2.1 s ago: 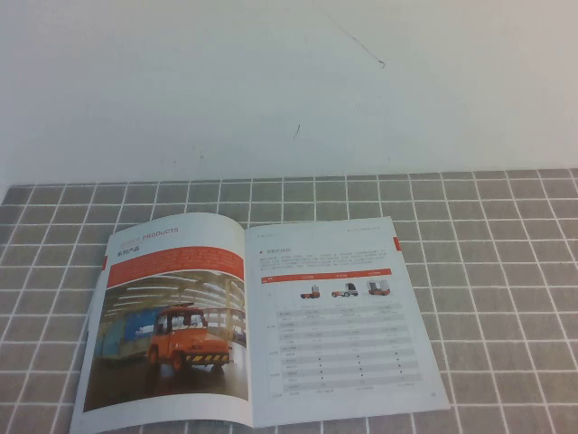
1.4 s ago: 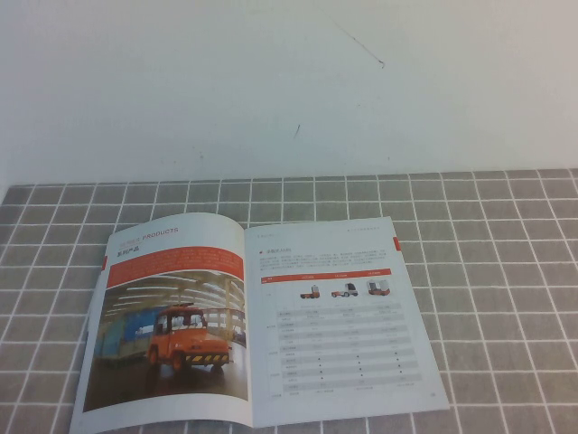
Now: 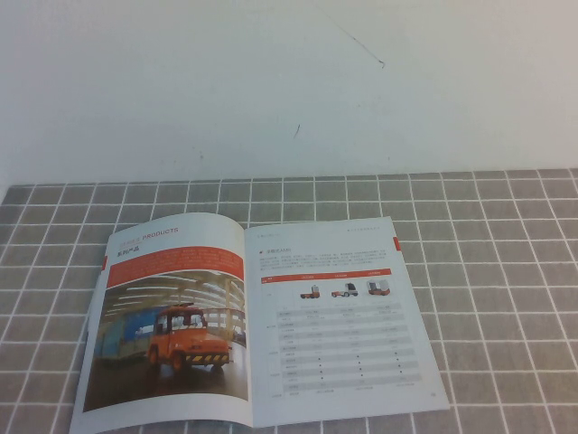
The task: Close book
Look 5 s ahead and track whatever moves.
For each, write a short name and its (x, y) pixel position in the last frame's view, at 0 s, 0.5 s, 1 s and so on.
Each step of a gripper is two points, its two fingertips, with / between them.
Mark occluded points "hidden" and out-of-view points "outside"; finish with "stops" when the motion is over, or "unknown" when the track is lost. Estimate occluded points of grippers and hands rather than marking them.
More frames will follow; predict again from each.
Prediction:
left gripper: outside outside outside outside outside (111, 328)/(109, 342) (112, 328)/(109, 343) (112, 329)/(110, 344) (114, 330)/(113, 344) (121, 329)/(120, 344) (136, 328)/(136, 344)
right gripper: outside outside outside outside outside (390, 283)/(398, 293) (391, 295)/(400, 305) (393, 306)/(401, 316) (394, 316)/(403, 326) stops

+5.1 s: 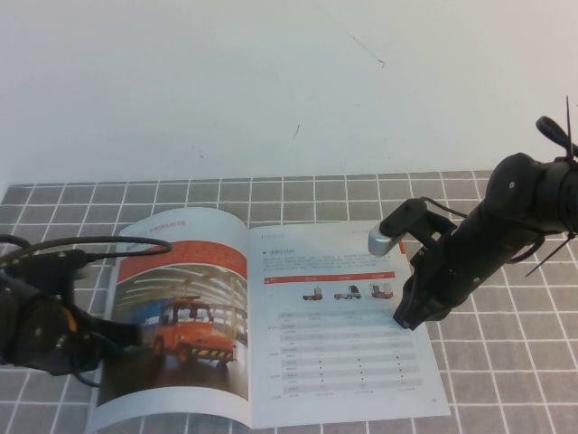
vehicle brochure book: (266, 322) (312, 314) (340, 311) (345, 316) (349, 320) stops
left gripper: (140, 328)/(140, 344) (231, 314)/(231, 329) (242, 307)/(242, 322) (132, 310)/(131, 326) (37, 318)/(35, 334) (2, 350)/(5, 362) (32, 355)/(38, 365) (33, 355)/(39, 366) (16, 369)/(23, 380) outside outside
right gripper: (395, 317)/(404, 327) (388, 312)/(396, 322) (415, 276)/(422, 287) (490, 195)/(498, 207) (551, 130)/(559, 144) outside outside outside outside outside outside

